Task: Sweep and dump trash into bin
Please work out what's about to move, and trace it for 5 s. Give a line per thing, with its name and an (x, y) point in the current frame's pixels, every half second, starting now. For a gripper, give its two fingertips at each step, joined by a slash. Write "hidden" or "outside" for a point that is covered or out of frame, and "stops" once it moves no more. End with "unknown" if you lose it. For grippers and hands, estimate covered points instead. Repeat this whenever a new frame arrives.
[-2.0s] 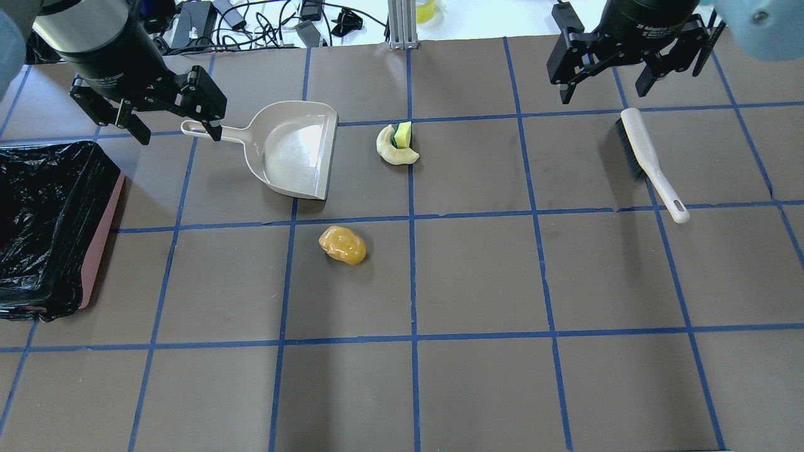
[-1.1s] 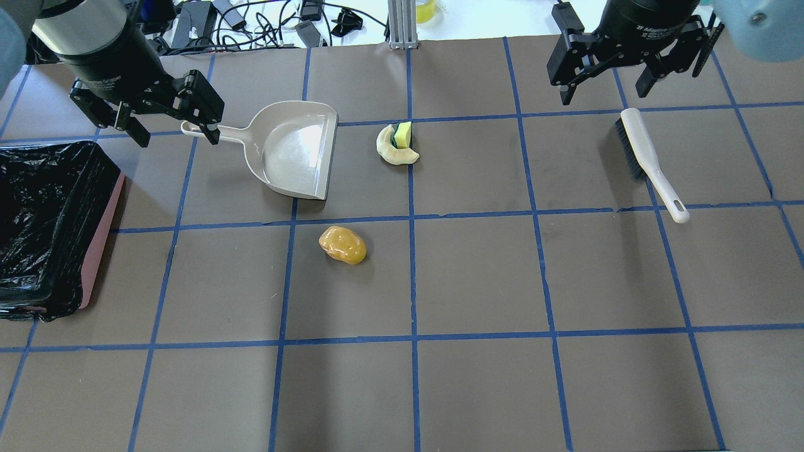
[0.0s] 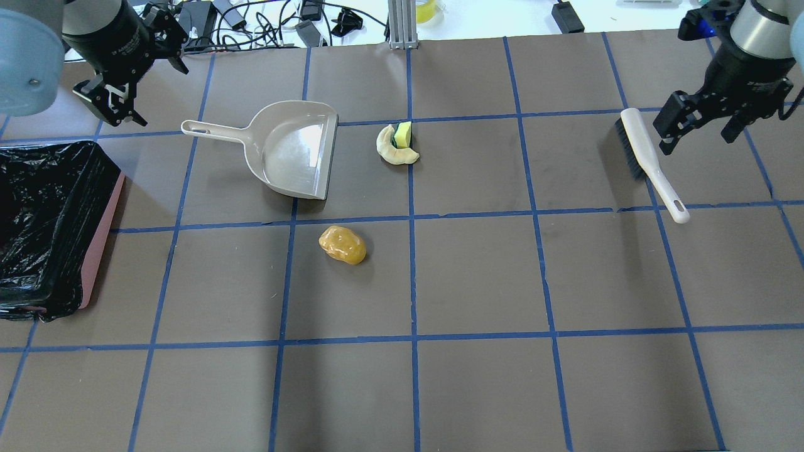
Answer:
beige dustpan: (281, 148) (281, 148) (281, 148) (281, 148) (281, 148) (281, 148) (284, 144) (290, 140) (300, 137) (308, 139) (316, 140)
white hand brush with black bristles: (649, 161) (649, 161) (649, 161) (649, 161) (649, 161) (649, 161) (650, 161) (631, 156) (590, 151) (523, 164) (456, 177)
robot's left gripper: (145, 122)/(182, 75) (179, 119)/(199, 75) (196, 129)/(212, 91) (197, 140)/(211, 105) (199, 145)/(210, 111) (196, 150)/(207, 116) (215, 144)/(220, 125) (221, 132)/(224, 119) (236, 123)/(240, 110) (250, 133)/(253, 120) (251, 135)/(253, 121)
robot's right gripper: (665, 150)/(723, 140) (680, 182)/(729, 174) (659, 214)/(704, 208) (652, 214)/(696, 213) (653, 210)/(695, 210) (658, 211)/(688, 210) (666, 213)/(681, 212) (666, 207)/(680, 206) (604, 202)/(619, 199) (518, 222)/(534, 221) (453, 235)/(468, 235)

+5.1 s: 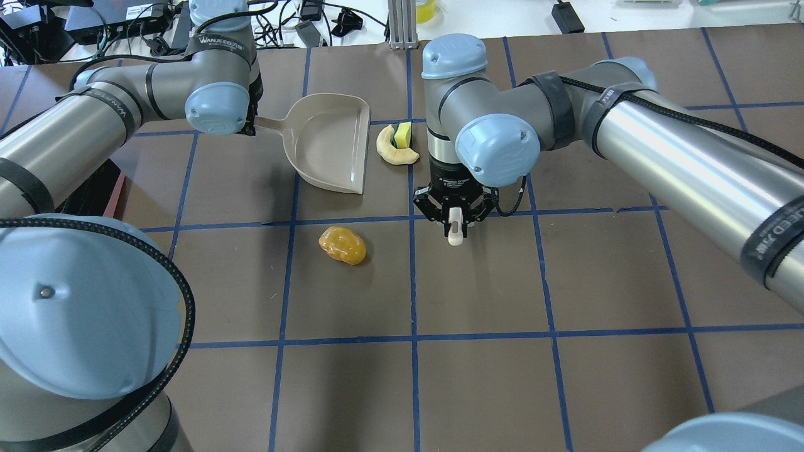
beige dustpan: (317, 141) (317, 141) (317, 140) (317, 139) (318, 138) (320, 138) (291, 159) (255, 204) (256, 238) (262, 250) (262, 244)
white hand brush with black bristles: (448, 178) (424, 168) (393, 161) (360, 156) (361, 155) (387, 170) (397, 231) (364, 290) (339, 310) (319, 301) (296, 281)
pale curved pastry piece: (394, 148) (394, 148) (375, 142) (337, 138) (322, 137) (324, 138) (300, 160) (268, 203) (270, 235) (274, 246) hidden
yellow-green sponge piece: (402, 134) (401, 134) (381, 131) (343, 128) (331, 127) (336, 127) (312, 148) (280, 192) (279, 225) (281, 237) hidden
robot's left gripper: (251, 135)/(253, 122) (251, 135)/(253, 121) (251, 134)/(253, 121) (251, 131)/(253, 118) (252, 132)/(254, 118) (255, 131)/(257, 118) (225, 145)/(229, 131) (186, 192)/(192, 178) (192, 238)/(196, 223) (196, 244)/(200, 228) (196, 235)/(200, 220)
robot's right gripper: (450, 234)/(465, 235) (422, 223)/(436, 224) (396, 215)/(410, 217) (342, 211)/(356, 213) (354, 213)/(368, 214) (384, 235)/(400, 236) (404, 304)/(421, 306) (356, 365)/(372, 370) (322, 383)/(337, 389) (293, 356)/(308, 362) (266, 330)/(281, 334)

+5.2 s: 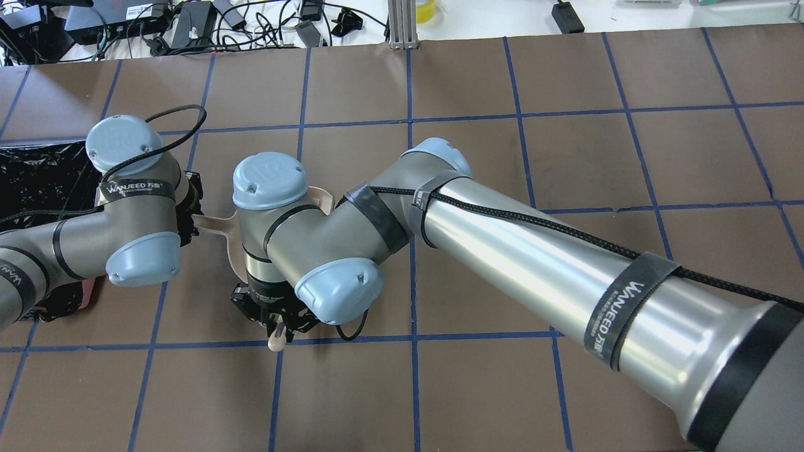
beige dustpan: (263, 242) (264, 221) (253, 188) (204, 141) (104, 135) (24, 149) (3, 177) (4, 167) (5, 147) (3, 140) (4, 124)
white hand brush with black bristles: (288, 274) (360, 240) (447, 204) (559, 164) (616, 145) (639, 141) (646, 148) (648, 152) stops
pale curved pastry piece: hidden hidden (258, 187) (209, 141) (110, 138) (28, 154) (1, 173) hidden hidden (10, 262) (9, 265)
yellow-green sponge piece: hidden hidden (261, 167) (212, 121) (110, 116) (36, 124) hidden hidden hidden (38, 267) (40, 264)
orange-yellow potato-like lump: hidden hidden (285, 157) (235, 108) (134, 103) (49, 118) (11, 146) (10, 169) (27, 206) (52, 239) (52, 239)
robot's left gripper: (196, 235)/(200, 219) (195, 228)/(200, 213) (179, 182)/(184, 166) (122, 144)/(126, 127) (12, 144)/(16, 127) outside outside outside outside outside outside
robot's right gripper: (274, 334)/(289, 338) (329, 327)/(345, 330) (446, 268)/(465, 268) (578, 219)/(597, 217) (630, 197)/(647, 196) (653, 191)/(668, 189) (666, 199)/(680, 197) (663, 203)/(677, 201) stops

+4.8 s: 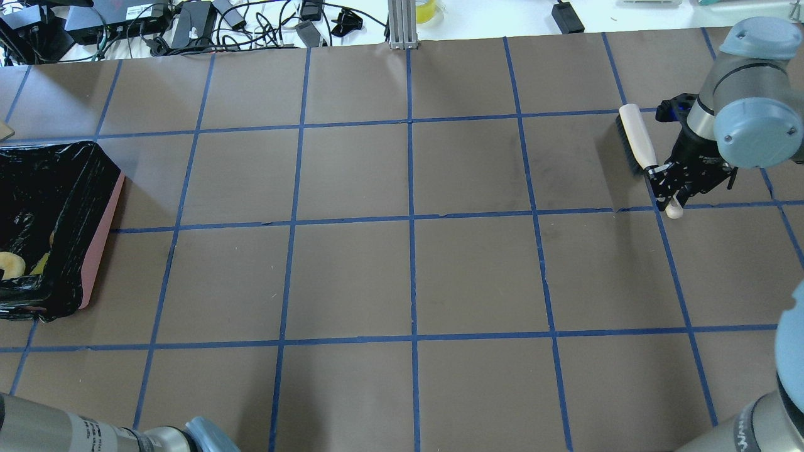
beige dustpan: (2, 131) (5, 116) (58, 107) (131, 113) (208, 124) (252, 132) (264, 136) (276, 141) (276, 141) (276, 139) (279, 150)
robot's left gripper: outside outside outside (51, 77)/(58, 60) (144, 108)/(150, 93) (189, 116)/(193, 102) (204, 125)/(208, 112) (209, 135)/(213, 122) (210, 139)/(213, 126) (211, 140)/(213, 127) (212, 149)/(215, 136)
robot's right gripper: (661, 207)/(676, 206) (654, 206)/(689, 204) (668, 185)/(721, 179) (724, 120)/(795, 111) (722, 98)/(798, 93) (622, 91)/(700, 90) (591, 99)/(668, 101) stops

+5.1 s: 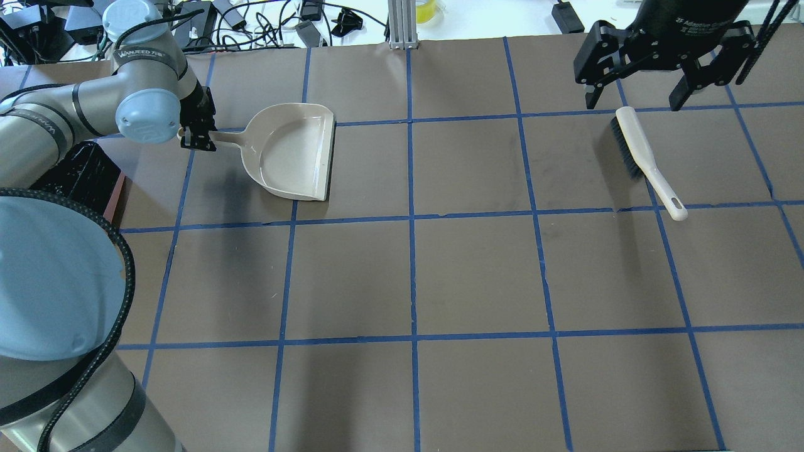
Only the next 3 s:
robot's left gripper: (212, 150)/(215, 138) (213, 154)/(215, 141) (209, 160)/(214, 138) (197, 141)/(212, 112) (148, 100)/(192, 77) (156, 117)/(216, 93) (156, 131)/(221, 114)

